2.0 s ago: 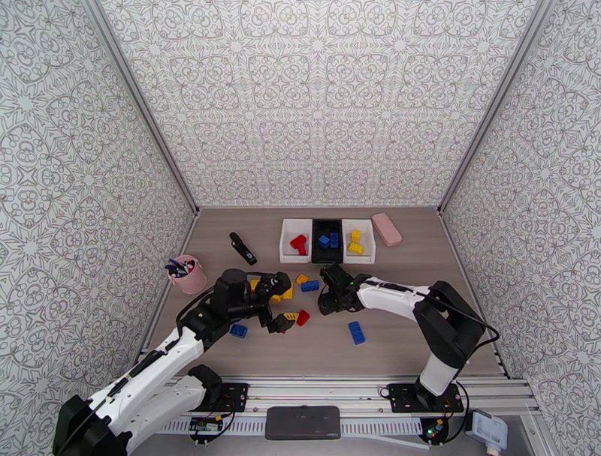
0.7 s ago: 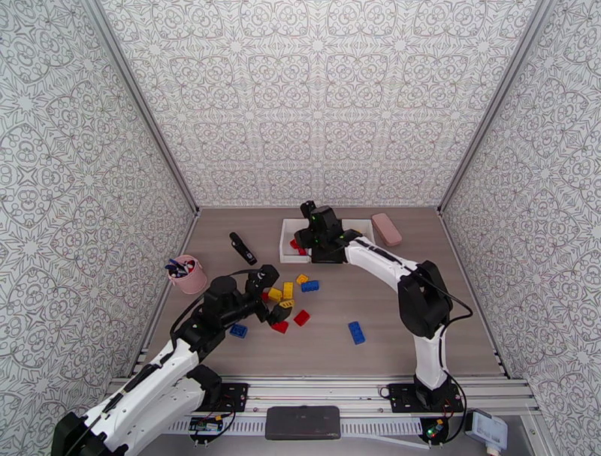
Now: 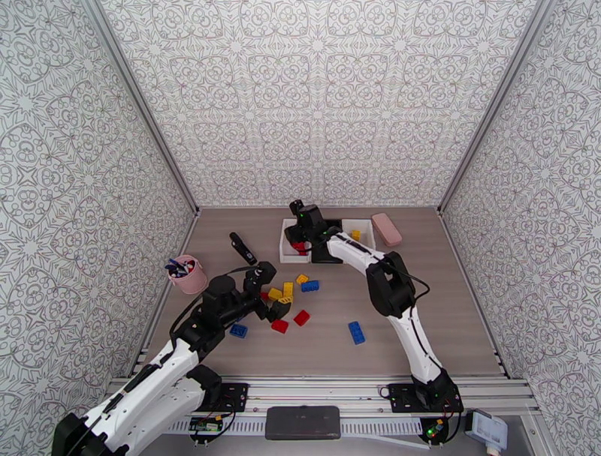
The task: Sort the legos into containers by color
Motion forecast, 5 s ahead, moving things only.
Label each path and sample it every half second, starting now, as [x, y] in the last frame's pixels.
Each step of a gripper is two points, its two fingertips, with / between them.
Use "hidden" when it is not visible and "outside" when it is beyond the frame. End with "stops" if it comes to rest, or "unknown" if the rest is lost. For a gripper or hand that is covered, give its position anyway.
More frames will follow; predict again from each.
long blue lego brick: [310, 285] [310, 285] [310, 285] [309, 285] [309, 285] [312, 277] [314, 269] [328, 243] [333, 223] [326, 236] [323, 234]
left gripper: [290, 300]/[271, 276] [287, 303]/[270, 279] [288, 305]/[272, 280] [289, 307]/[273, 281] [290, 310]/[274, 282] [290, 308]/[274, 281] [290, 307]/[273, 280] [291, 300]/[274, 275] [289, 297]/[272, 273] [288, 297]/[271, 272] [285, 286]/[266, 269]
right gripper: [287, 236]/[295, 230] [298, 241]/[313, 226] [302, 258]/[312, 244] [306, 274]/[311, 262] [310, 291]/[311, 280] [312, 282]/[314, 271] [315, 274]/[316, 263] [327, 251]/[332, 238] [330, 232]/[336, 220] [324, 234]/[333, 223] [324, 242]/[340, 225]

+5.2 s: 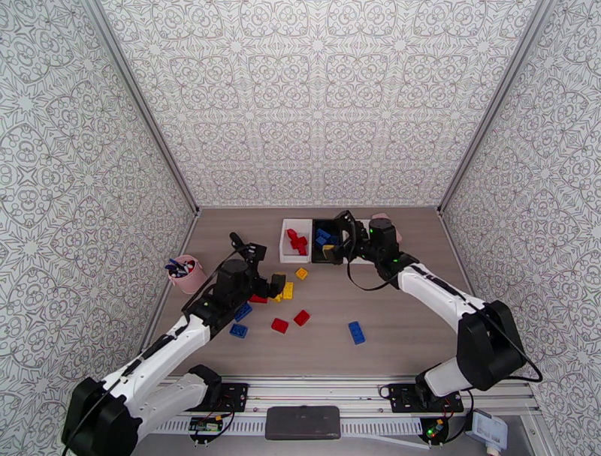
sloped yellow lego piece: hidden hidden hidden hidden hidden [325, 225] [341, 227] [351, 230] [357, 236] [357, 246] [357, 252]
left gripper: [283, 279]/[263, 267] [275, 281]/[258, 275] [267, 284]/[255, 281] [266, 282]/[258, 279] [286, 263]/[278, 259] [329, 233]/[322, 228] [344, 234]/[337, 229] [353, 235]/[346, 231] [353, 248]/[346, 239] [338, 279]/[329, 258] [326, 305]/[318, 276]
right gripper: [324, 248]/[342, 227] [318, 264]/[330, 240] [312, 276]/[320, 249] [312, 274]/[321, 248] [322, 270]/[333, 245] [347, 260]/[363, 236] [353, 257]/[371, 235] [357, 255]/[376, 233] [358, 262]/[377, 243] [357, 284]/[374, 267] [351, 311]/[369, 299]

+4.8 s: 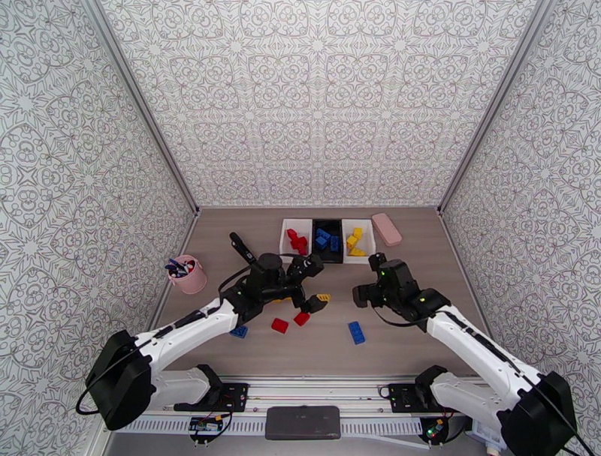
long blue lego brick: [356, 332] [356, 332] [356, 332] hidden hidden hidden hidden hidden [332, 248] hidden hidden
left gripper: [329, 297]/[319, 269] [323, 315]/[316, 285] [323, 315]/[316, 285] [320, 318]/[315, 287] [311, 319]/[303, 290] [308, 308]/[295, 282] [305, 298]/[287, 274] [296, 289]/[276, 270] [275, 281]/[255, 269] [256, 287]/[237, 281] [253, 298]/[237, 294]
right gripper: [356, 296]/[373, 282] [344, 333]/[363, 325] [350, 335]/[362, 330] [347, 327]/[357, 323] [332, 274]/[343, 268] [328, 246]/[337, 240] [323, 237]/[334, 230] [319, 237]/[334, 227] [315, 240]/[334, 225] [307, 252]/[327, 230] [306, 255]/[324, 233]

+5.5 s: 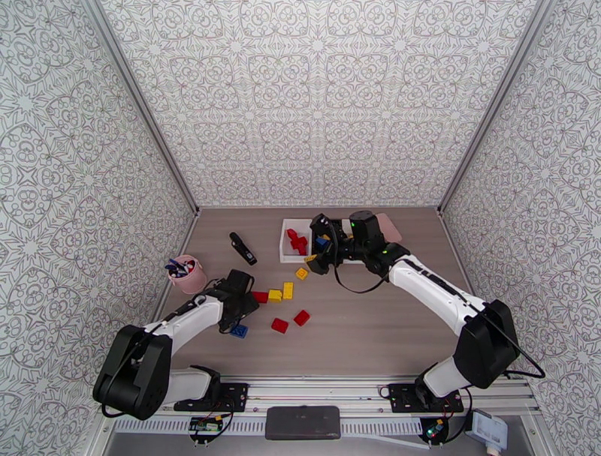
left gripper: [251, 310]/[236, 308] [247, 312]/[239, 307] [261, 281]/[254, 276] [303, 246]/[297, 239] [331, 231]/[323, 227] [337, 229]/[327, 225] [335, 226]/[320, 222] [323, 224]/[307, 219] [306, 227]/[290, 222] [289, 230]/[272, 224] [279, 232]/[262, 226]
right gripper: [305, 259]/[322, 236] [305, 259]/[322, 236] [308, 260]/[324, 236] [319, 263]/[334, 238] [329, 263]/[346, 238] [329, 262]/[346, 238] [326, 266]/[341, 242] [318, 279]/[331, 256] [309, 298]/[322, 278] [300, 316]/[313, 300] [296, 326]/[307, 314]

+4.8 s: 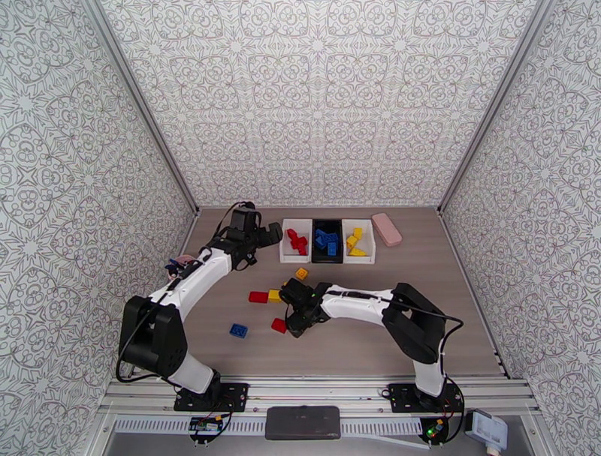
left gripper: [279, 232]/[262, 226] [279, 233]/[262, 227] [275, 245]/[257, 239] [282, 270]/[261, 260] [288, 283]/[266, 268] [288, 282]/[266, 267] [283, 281]/[262, 268] [284, 283]/[266, 277] [285, 287]/[268, 285] stops
right gripper: [295, 327]/[307, 313] [298, 323]/[306, 314] [302, 303]/[310, 296] [307, 270]/[315, 263] [297, 245]/[305, 238] [292, 234]/[301, 227] [295, 235]/[310, 223] [301, 250]/[316, 232] [305, 262]/[319, 239] stops

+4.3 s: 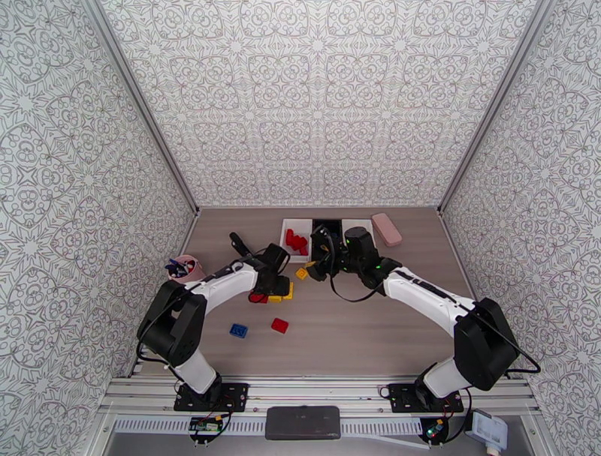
chunky yellow lego brick: [275, 296] hidden hidden hidden hidden hidden hidden hidden [351, 239] stops
left gripper: [284, 291]/[268, 289] [284, 288]/[270, 286] [284, 286]/[271, 284] [285, 283]/[273, 281] [312, 256]/[302, 252] [341, 237]/[331, 233] [348, 233]/[337, 228] [344, 234]/[329, 227] [334, 243]/[317, 236] [304, 281]/[286, 279] [297, 287]/[284, 285]
right gripper: [305, 265]/[318, 241] [306, 264]/[320, 241] [308, 264]/[321, 240] [309, 264]/[322, 240] [326, 268]/[342, 244] [344, 271]/[362, 248] [349, 270]/[368, 248] [346, 269]/[364, 246] [340, 269]/[357, 246] [322, 275]/[335, 250] [321, 276]/[333, 251]

